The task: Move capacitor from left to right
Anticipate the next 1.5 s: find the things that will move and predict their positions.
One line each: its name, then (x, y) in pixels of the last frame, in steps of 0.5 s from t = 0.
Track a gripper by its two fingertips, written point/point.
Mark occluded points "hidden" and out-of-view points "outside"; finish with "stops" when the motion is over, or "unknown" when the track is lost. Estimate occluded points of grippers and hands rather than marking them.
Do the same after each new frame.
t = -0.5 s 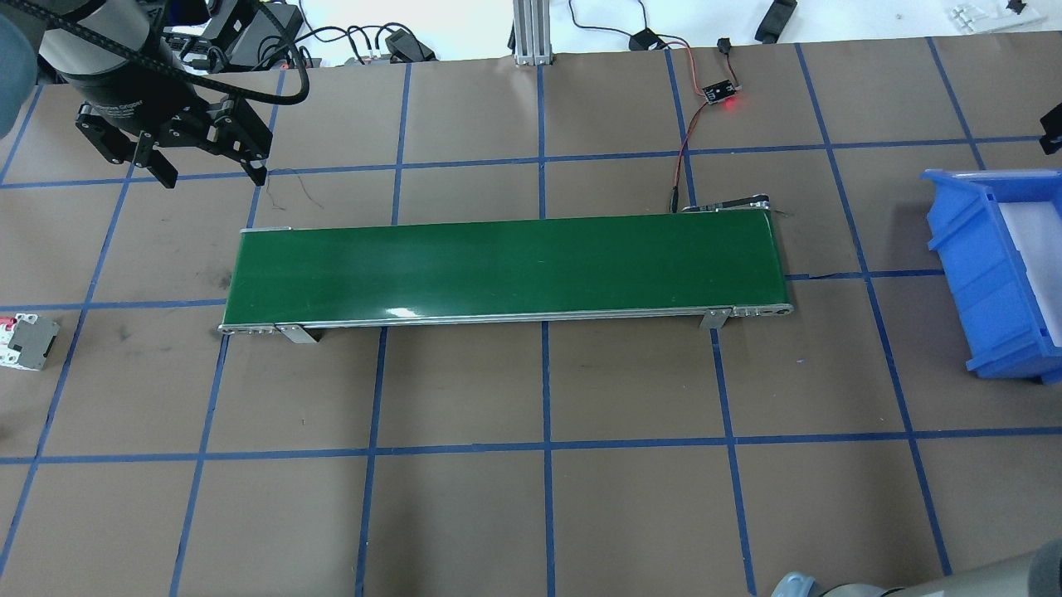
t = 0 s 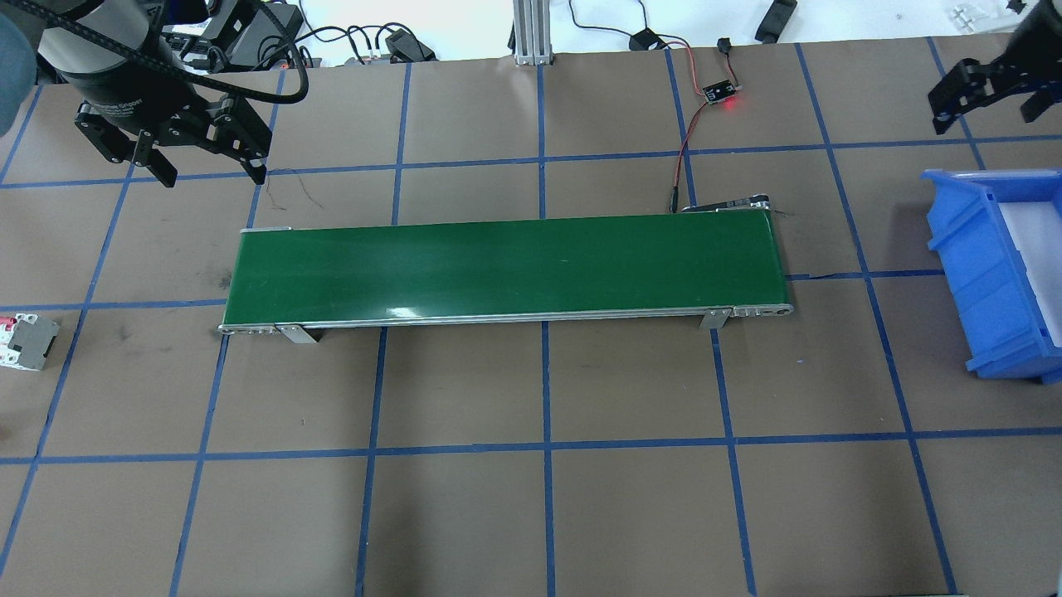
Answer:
robot's right gripper: (937, 124)/(1019, 114) (823, 121)/(906, 117) (775, 140)/(861, 138) (749, 145)/(834, 148)

